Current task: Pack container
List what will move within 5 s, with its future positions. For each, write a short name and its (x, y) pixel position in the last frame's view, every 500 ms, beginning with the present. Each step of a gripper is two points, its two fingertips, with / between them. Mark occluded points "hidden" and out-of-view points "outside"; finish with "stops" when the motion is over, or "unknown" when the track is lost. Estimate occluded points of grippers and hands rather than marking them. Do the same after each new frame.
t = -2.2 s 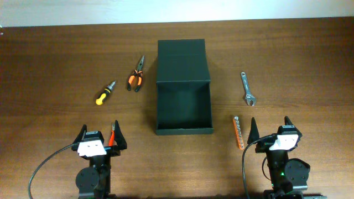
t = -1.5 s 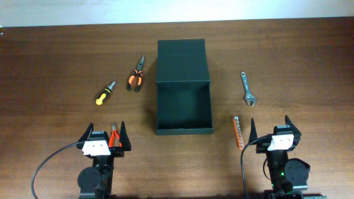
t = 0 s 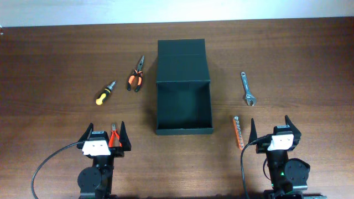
robot's left gripper: (91, 125)/(121, 122) (91, 125)/(121, 122) (96, 123)/(125, 123) (104, 126)/(132, 127) (97, 106)/(127, 104) (96, 83)/(126, 80) (97, 86)/(127, 83) (95, 86)/(125, 83) (95, 86)/(125, 83) (95, 87)/(125, 84) (95, 89)/(125, 86)
robot's right gripper: (254, 119)/(285, 117) (254, 119)/(285, 117) (254, 119)/(285, 117) (248, 121)/(278, 116) (250, 119)/(280, 111) (246, 93)/(275, 84) (246, 83)/(274, 80) (244, 71)/(271, 70) (240, 87)/(265, 87) (238, 94)/(261, 94) (237, 95)/(260, 95)

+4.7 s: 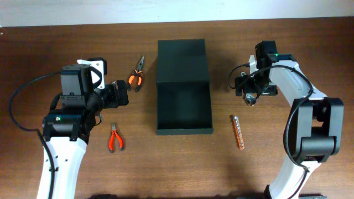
robot's right gripper: (237, 93)/(261, 93) (237, 94)/(259, 94) (239, 92)/(259, 92) (239, 91)/(260, 91) (239, 94)/(259, 93) (241, 95)/(258, 94) (242, 94)/(257, 93) (244, 93)/(254, 92) (245, 93)/(253, 92) stops

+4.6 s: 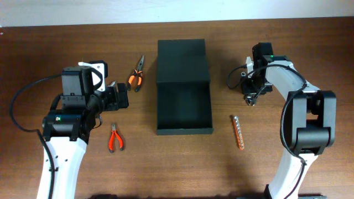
silver adjustable wrench: (248, 90) (248, 90) (249, 91) (249, 91) (249, 92) (246, 86) (242, 80) (236, 76) (220, 82) (205, 89) (191, 96)
robot's right gripper: (247, 93)/(252, 92) (247, 93)/(251, 92) (248, 93)/(251, 92) (249, 92)/(251, 92) (249, 93)/(251, 93) (251, 88)/(253, 88) (251, 82)/(253, 82) (228, 77)/(230, 77) (198, 90)/(200, 90) (195, 88)/(197, 87) (191, 95)/(192, 93)

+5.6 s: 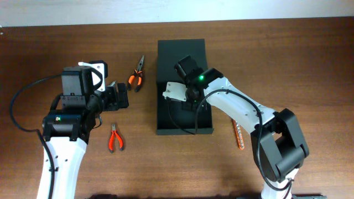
robot's right gripper: (188, 101)/(188, 99) (183, 95)/(183, 93) (185, 101)/(185, 99) (185, 100)/(186, 92) (189, 101)/(192, 90) (202, 75)/(215, 65) (246, 86)/(262, 85) (238, 120)/(253, 119) (233, 127)/(246, 127) stops

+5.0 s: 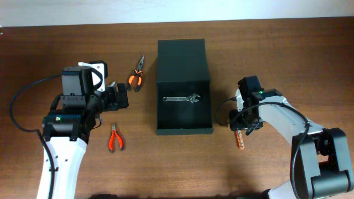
orange socket rail: (238, 132) (238, 132) (238, 132) (238, 133) (239, 124) (237, 106) (210, 104) (194, 104) (195, 106) (197, 108) (197, 109)
robot's right gripper: (232, 127)/(243, 126) (230, 129)/(241, 128) (233, 129)/(240, 128) (236, 128)/(238, 128) (236, 128)/(239, 128) (238, 98)/(240, 98) (202, 98)/(203, 97) (188, 100)/(189, 99) (192, 102)/(193, 102) (195, 104)/(196, 104) (199, 106)/(200, 105)

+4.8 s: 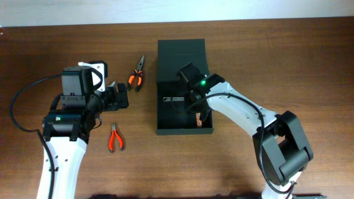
orange socket rail: (197, 109) (197, 109) (194, 106) (192, 107) (190, 105) (189, 107) (188, 110) (195, 110) (201, 111) (207, 112) (207, 113)
robot's right gripper: (198, 106)/(199, 106) (198, 104)/(199, 104) (193, 104)/(193, 103) (186, 106)/(187, 105) (183, 104)/(183, 103) (183, 105)/(183, 105) (184, 106)/(185, 105) (192, 108)/(193, 108) (201, 111)/(202, 111) (207, 113)/(208, 112) (206, 113)/(211, 112)

